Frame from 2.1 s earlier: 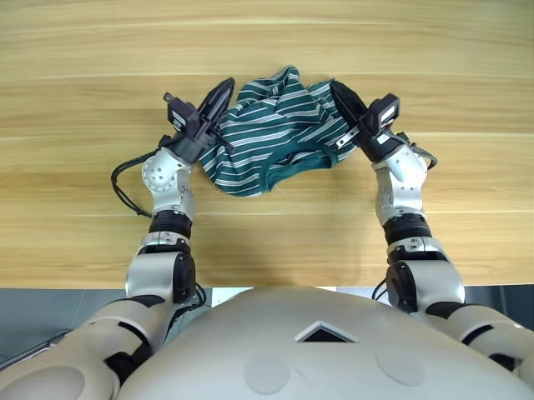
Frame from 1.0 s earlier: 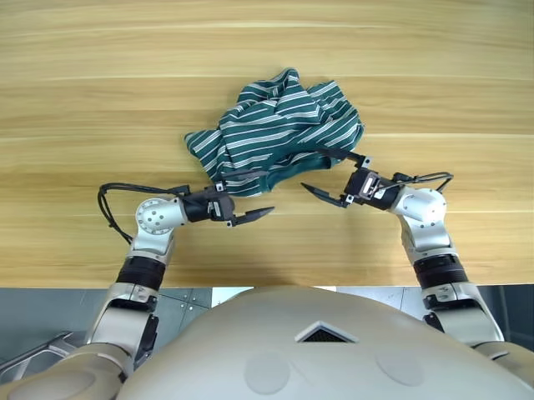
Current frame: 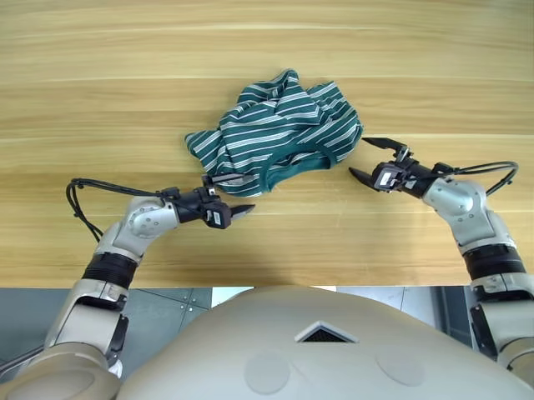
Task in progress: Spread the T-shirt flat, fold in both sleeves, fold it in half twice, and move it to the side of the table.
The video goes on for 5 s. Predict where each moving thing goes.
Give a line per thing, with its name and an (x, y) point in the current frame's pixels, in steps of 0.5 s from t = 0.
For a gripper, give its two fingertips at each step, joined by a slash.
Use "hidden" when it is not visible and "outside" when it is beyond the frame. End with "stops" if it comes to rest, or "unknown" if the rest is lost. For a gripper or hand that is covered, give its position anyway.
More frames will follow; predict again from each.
green striped T-shirt: (276, 134) (276, 134) (278, 132) (279, 131) (281, 127) (292, 113) (313, 88) (292, 159) (288, 113) (296, 38) (288, 111)
left gripper: (252, 176)/(255, 205) (252, 174)/(251, 195) (252, 168)/(250, 177) (252, 165)/(251, 168) (241, 157)/(241, 161) (213, 134)/(213, 139) (171, 94)/(169, 102) (86, 108)/(85, 117) (104, 72)/(104, 80) (184, 59)/(185, 64) (234, 178)/(234, 181)
right gripper: (361, 138)/(348, 168) (350, 119)/(341, 154) (355, 113)/(343, 148) (356, 125)/(348, 147) (358, 135)/(355, 144) (409, 102)/(408, 108) (526, 17)/(524, 25) outside outside (424, 63)/(421, 68) (375, 169)/(373, 174)

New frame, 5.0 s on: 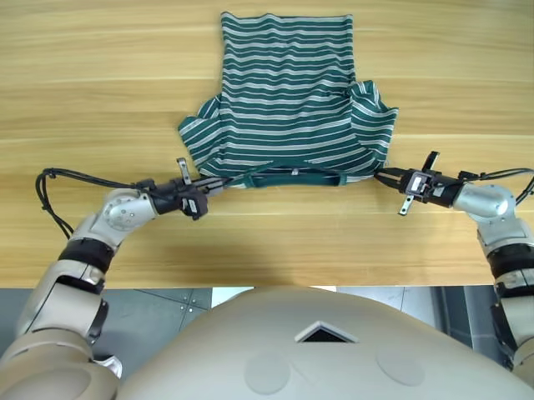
green striped T-shirt: (288, 111) (273, 136) (270, 136) (270, 136) (270, 136) (271, 137) (280, 140) (288, 138) stops
left gripper: (234, 178)/(234, 181) (219, 208)/(218, 209) (218, 201)/(220, 214) (200, 157)/(206, 173) (186, 141)/(190, 149) (186, 155)/(186, 157) (185, 153)/(185, 156) (185, 150)/(185, 155) (174, 153)/(177, 173) (171, 148)/(174, 168) (167, 143)/(170, 163)
right gripper: (375, 169)/(373, 174) (364, 222)/(360, 244) (370, 177)/(357, 219) (380, 142)/(364, 178) (379, 135)/(369, 152) (369, 147)/(368, 150) (380, 158)/(379, 161) (390, 151)/(389, 155) (397, 149)/(395, 152) (394, 150)/(392, 154) (390, 151)/(389, 155)

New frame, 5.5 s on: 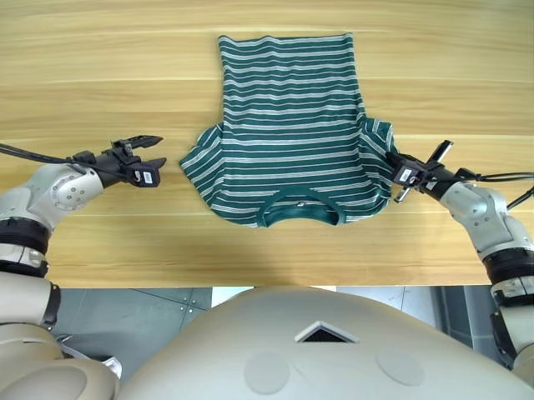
left gripper: (164, 138)/(167, 158) (172, 139)/(175, 164) (179, 141)/(184, 170) (186, 147)/(189, 170) (191, 154)/(193, 168) (197, 161)/(197, 165) (203, 146)/(203, 149) (214, 130)/(214, 133) (243, 139)/(243, 142) (253, 157)/(253, 161) (260, 152)/(260, 156)

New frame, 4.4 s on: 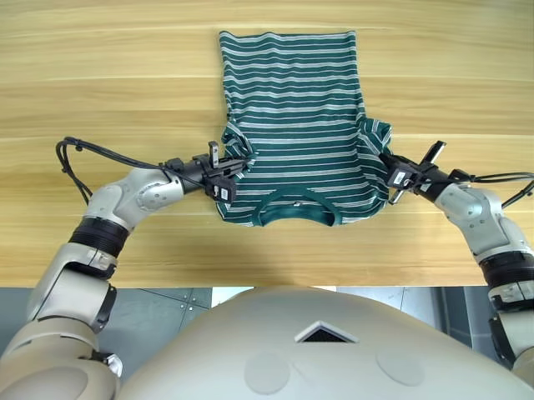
green striped T-shirt: (296, 132) (296, 132) (297, 132) (298, 138) (300, 146) (300, 140) stops
left gripper: (251, 158)/(251, 162) (259, 153)/(259, 157) (266, 153)/(266, 157) (263, 149)/(265, 177) (272, 147)/(282, 192) (259, 131)/(271, 177) (251, 122)/(263, 168) stops
right gripper: (380, 153)/(379, 157) (379, 155)/(377, 158) (378, 157)/(376, 160) (377, 157)/(375, 160) (378, 157)/(376, 160) (409, 141)/(404, 147) (423, 136)/(416, 146) (411, 148)/(402, 163) (403, 151)/(396, 162) (399, 156)/(397, 161) (406, 162)/(404, 164)

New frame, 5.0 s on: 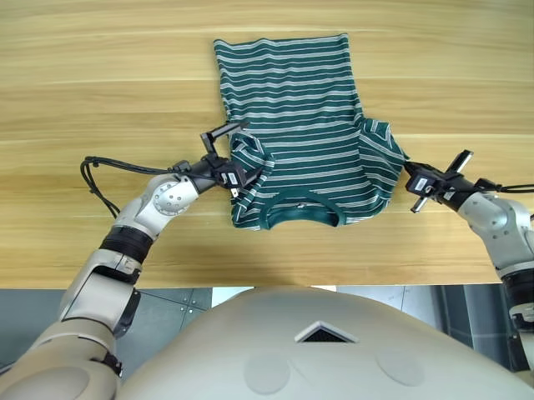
green striped T-shirt: (300, 137) (298, 135) (293, 134) (293, 134) (293, 134) (292, 139) (291, 140) stops
left gripper: (249, 122)/(263, 168) (249, 122)/(263, 168) (249, 122)/(263, 168) (251, 121)/(263, 168) (247, 122)/(261, 169) (229, 124)/(249, 175) (222, 126)/(239, 174) (214, 151)/(224, 198) (215, 187)/(216, 232) (239, 189)/(234, 231) (245, 207)/(240, 235)
right gripper: (406, 162)/(404, 164) (398, 128)/(396, 132) (350, 157)/(349, 160) (336, 164)/(335, 168) (346, 146)/(336, 162) (403, 103)/(376, 147) (387, 155)/(369, 204) (389, 177)/(372, 224) (400, 189)/(384, 233) (375, 188)/(365, 230) (360, 199)/(356, 226)

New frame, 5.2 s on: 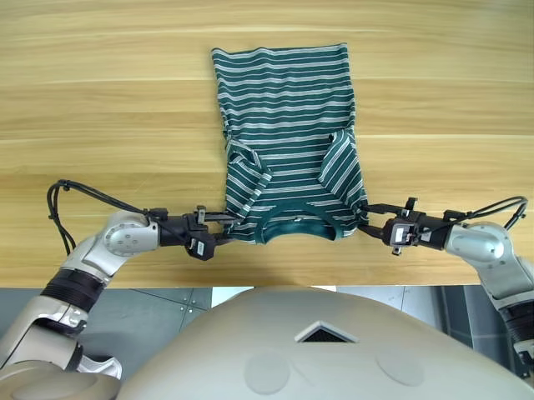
green striped T-shirt: (290, 143) (294, 150) (295, 175) (296, 182) (297, 172) (299, 152) (300, 135) (302, 124) (302, 114) (300, 109) (298, 107)
left gripper: (244, 219)/(239, 238) (241, 232)/(239, 240) (241, 257)/(240, 260) (241, 253)/(240, 257) (244, 206)/(244, 212) (245, 154)/(246, 162) (243, 118)/(245, 125) (242, 88)/(243, 93) (241, 65)/(242, 69) (244, 71)/(244, 75) (246, 74)/(246, 78)
right gripper: (357, 207)/(355, 225) (360, 222)/(359, 230) (361, 251)/(361, 257) (366, 243)/(366, 249) (363, 206)/(362, 212) (361, 155)/(359, 161) (365, 115)/(363, 120) (369, 88)/(367, 93) (369, 69)/(366, 74) (352, 79)/(349, 83) (341, 85)/(339, 89)

